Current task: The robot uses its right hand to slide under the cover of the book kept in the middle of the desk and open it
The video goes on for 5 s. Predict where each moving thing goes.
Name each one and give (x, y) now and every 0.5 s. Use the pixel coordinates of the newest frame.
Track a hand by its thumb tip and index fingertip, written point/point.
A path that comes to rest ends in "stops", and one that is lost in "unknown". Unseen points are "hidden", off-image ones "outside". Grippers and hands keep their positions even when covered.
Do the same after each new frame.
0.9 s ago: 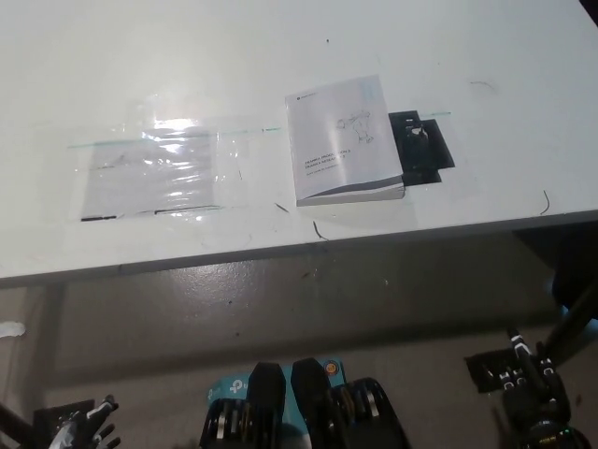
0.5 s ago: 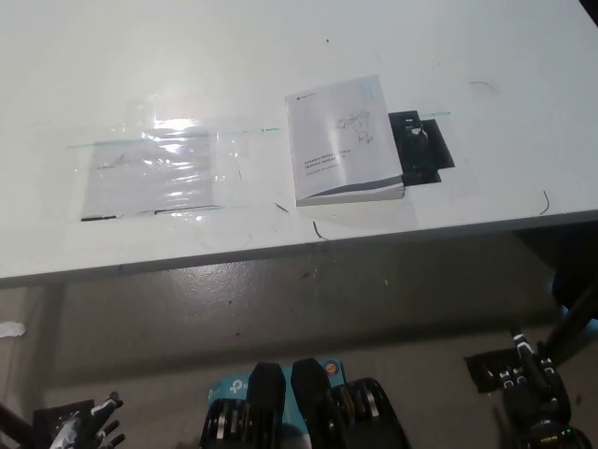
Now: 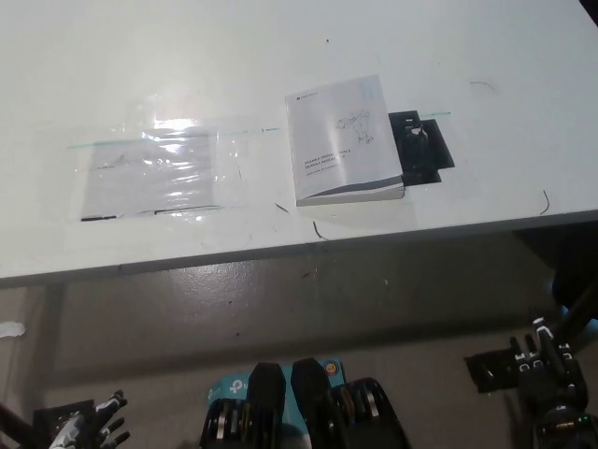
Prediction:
left robot hand: (124, 402)/(120, 393) (126, 402)/(121, 393) (121, 407)/(116, 399) (120, 409)/(115, 400) (121, 410)/(116, 400) (121, 411)/(116, 401) (122, 411)/(117, 401) (123, 411)/(118, 401) (122, 410)/(117, 400) (116, 408)/(111, 399) (114, 411)/(108, 401)
right robot hand: (537, 317)/(559, 331) (570, 289)/(591, 311) outside outside outside (552, 128)/(580, 130) (477, 114)/(507, 118) (426, 128)/(458, 130) (410, 138)/(441, 144) (402, 134)/(433, 136) (366, 113)/(402, 101)

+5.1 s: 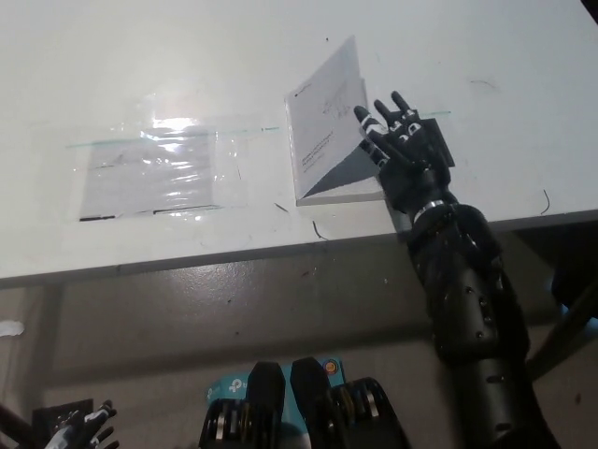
white paperback book: (340, 133) (331, 136) (299, 137) (298, 137) (306, 136) (323, 134) stops
left robot hand: (114, 412)/(107, 402) (114, 411)/(107, 401) (113, 410)/(107, 401) (109, 407)/(103, 398) (104, 408)/(100, 399) (104, 417)/(99, 408) (104, 422)/(98, 412) (105, 423)/(99, 414) (106, 420)/(100, 410) (109, 412)/(104, 402) (112, 403)/(107, 393)
right robot hand: (358, 109)/(394, 93) (300, 133)/(337, 109) (239, 158)/(273, 123) (219, 155)/(250, 111) (259, 130)/(294, 79) (376, 87)/(420, 26) (543, 114)/(586, 47) outside outside (531, 338)/(564, 358) (523, 338)/(558, 359)

